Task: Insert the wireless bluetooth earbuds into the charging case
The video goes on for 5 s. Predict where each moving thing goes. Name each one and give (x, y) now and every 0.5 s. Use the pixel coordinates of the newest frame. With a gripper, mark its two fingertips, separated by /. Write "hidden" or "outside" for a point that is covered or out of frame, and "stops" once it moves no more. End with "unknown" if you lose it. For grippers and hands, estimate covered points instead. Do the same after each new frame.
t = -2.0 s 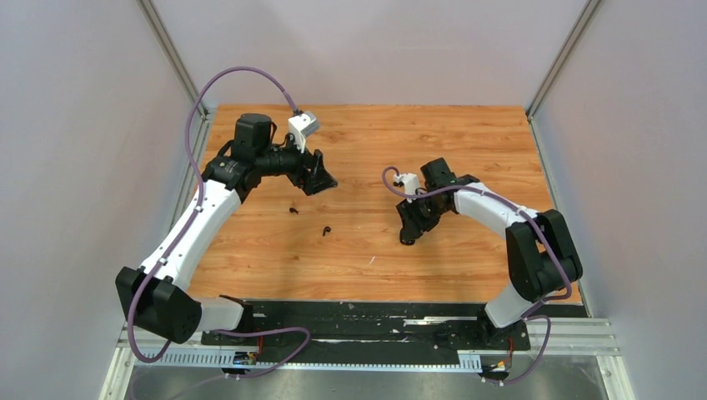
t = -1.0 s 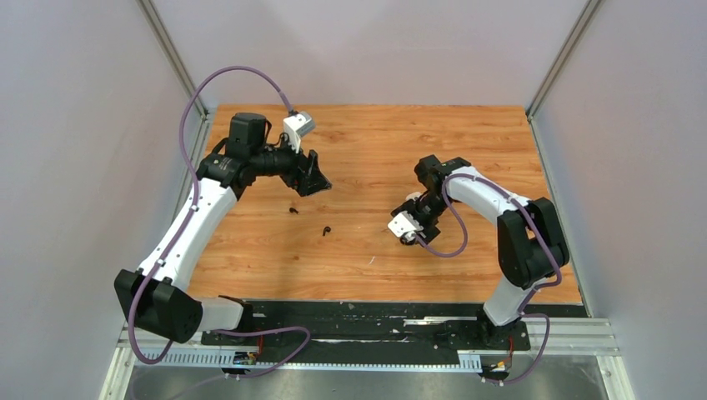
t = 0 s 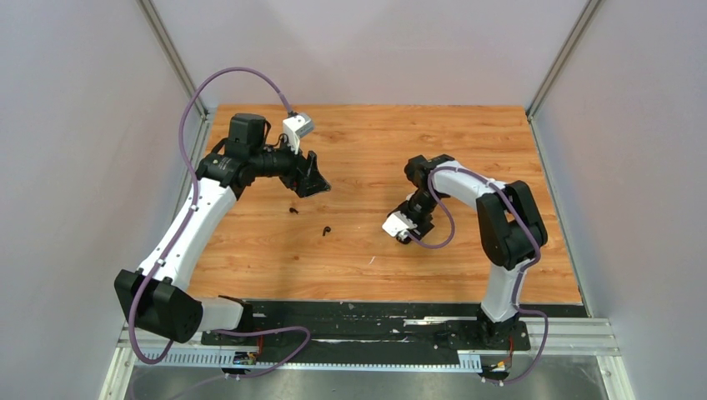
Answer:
black charging case: (405, 235) (403, 235) (402, 235) (401, 235) hidden hidden (353, 134) (353, 133) (354, 136) (354, 143) (354, 151)
robot's left gripper: (315, 171)/(330, 187) (316, 171)/(331, 187) (320, 173)/(334, 187) (322, 166)/(337, 178) (335, 142)/(345, 156) (346, 137)/(353, 152) (348, 135)/(354, 146) (353, 135)/(357, 142) (356, 138)/(356, 139) (355, 152)/(355, 156) (353, 157)/(353, 162)
robot's right gripper: (413, 240)/(399, 228) (409, 238)/(398, 229) (409, 241)/(398, 230) (402, 230)/(396, 219) (372, 143)/(375, 127) (356, 142)/(360, 126) (353, 144)/(356, 128) (350, 142)/(354, 127) (351, 157)/(357, 124) (358, 167)/(365, 143) (358, 152)/(365, 137)

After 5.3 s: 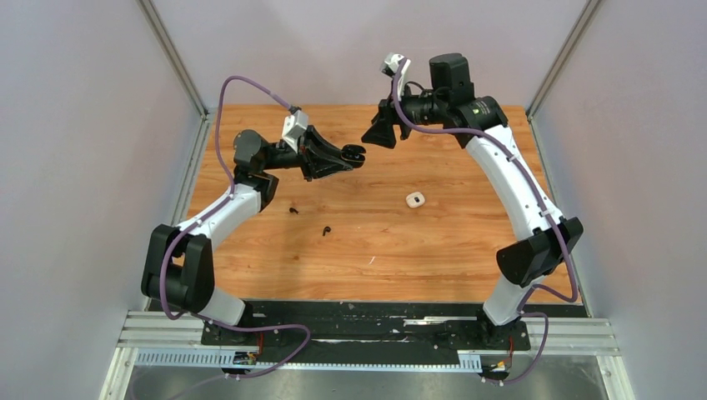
black charging case: (353, 155) (353, 153) (353, 152) (353, 150) (352, 152) (350, 157) (348, 160) (347, 160) (347, 162) (348, 166) (332, 155)
robot's left gripper: (353, 160)/(353, 165) (353, 160)/(353, 165) (353, 157)/(353, 162) (353, 157)/(353, 161) (353, 146)/(355, 162) (341, 140)/(345, 154) (344, 146)/(346, 153) (345, 149)/(346, 154) (346, 151)/(347, 154) (347, 154)/(347, 156) (340, 148)/(341, 150)
robot's right gripper: (362, 139)/(371, 124) (362, 144)/(368, 127) (363, 150)/(366, 138) (359, 147)/(359, 145) (360, 148)/(360, 146) (359, 152)/(359, 151) (356, 154)/(356, 152) (354, 154)/(354, 153) (354, 154)/(354, 152) (353, 151)/(357, 134) (370, 157)/(377, 141)

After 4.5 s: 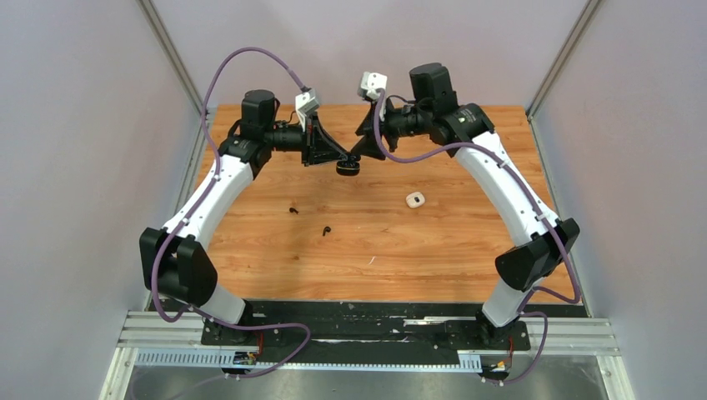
black charging case: (348, 166) (332, 155) (317, 144) (301, 141) (289, 141) (285, 143) (286, 144) (287, 146) (291, 145) (296, 141) (297, 139)
robot's left gripper: (347, 154)/(347, 156) (340, 148)/(340, 150) (313, 135)/(314, 136) (291, 133)/(293, 134) (277, 134)/(279, 134) (275, 136)/(277, 136) (276, 137)/(278, 138) (277, 140)/(279, 140) (282, 138)/(283, 139) (287, 134)/(289, 135) (288, 132)/(290, 132)
robot's right gripper: (353, 150)/(358, 133) (370, 158)/(377, 142) (358, 202)/(358, 190) (338, 222)/(338, 213) (309, 207)/(309, 197) (298, 214)/(298, 204) (293, 213)/(292, 204) (290, 212)/(290, 208) (329, 195)/(330, 192) (370, 221)/(373, 218) (371, 234)/(375, 228)

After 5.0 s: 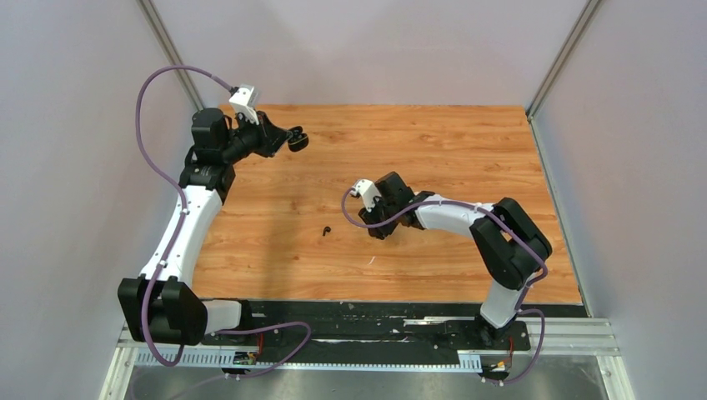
black charging case: (297, 139) (298, 140) (298, 140) (298, 140) (303, 143) (310, 147) (326, 151) (343, 154) (353, 156) stops
robot's left gripper: (288, 132)/(290, 132) (288, 134)/(290, 134) (289, 134)/(291, 134) (289, 134)/(290, 134) (289, 134)/(291, 134) (291, 135)/(293, 135) (329, 141)/(330, 142) (349, 145)/(350, 147) stops
robot's right gripper: (371, 234)/(375, 228) (369, 231)/(374, 222) (373, 235)/(376, 229) (372, 236)/(374, 229) (375, 238)/(377, 232) (377, 228)/(378, 225) (375, 142)/(376, 136) (361, 145)/(362, 140) (360, 150)/(361, 145) (360, 155)/(361, 150) (359, 157)/(359, 152)

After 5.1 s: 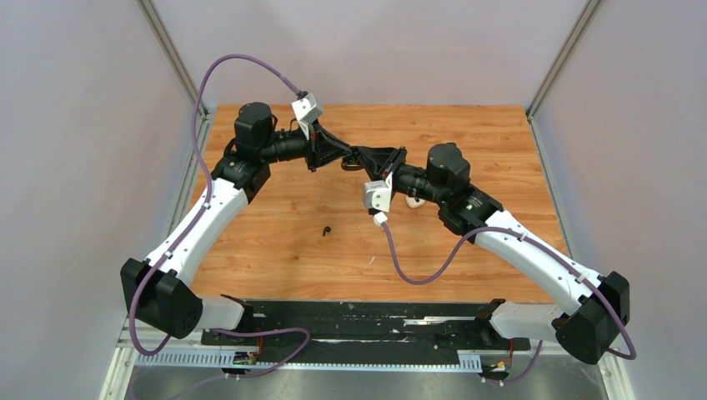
robot's right gripper: (359, 156)/(359, 152) (358, 155)/(358, 150) (359, 153)/(359, 149) (358, 155)/(358, 151) (359, 159)/(358, 153) (357, 162)/(357, 149) (350, 167)/(352, 140) (364, 139)/(379, 110) (359, 157)/(371, 131) (358, 160)/(370, 136) (355, 161)/(367, 137)

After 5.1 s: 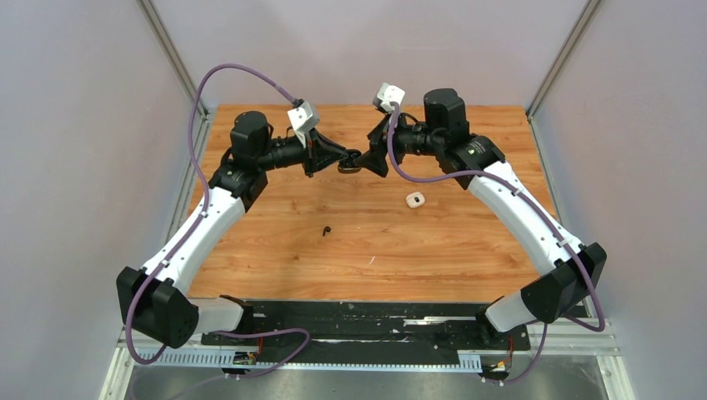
black charging case: (349, 161) (349, 160) (343, 165) (339, 168) (338, 166) (336, 163) (338, 161) (340, 161) (340, 159) (340, 154) (338, 151)
robot's left gripper: (347, 152)/(348, 154) (347, 151)/(348, 153) (339, 154)/(340, 157) (335, 159)/(336, 162) (337, 161)/(337, 163) (336, 155)/(337, 157) (337, 153)/(338, 155) (337, 152)/(338, 155) (338, 151)/(339, 154) (336, 145)/(337, 147) (334, 143)/(336, 145)
robot's right gripper: (356, 161)/(368, 137) (355, 160)/(368, 136) (361, 162)/(374, 136) (364, 164)/(375, 139) (343, 169)/(357, 146) (336, 164)/(355, 142) (341, 162)/(362, 137) (347, 168)/(364, 139) (358, 163)/(362, 146) (345, 164)/(350, 144) (345, 159)/(353, 143)

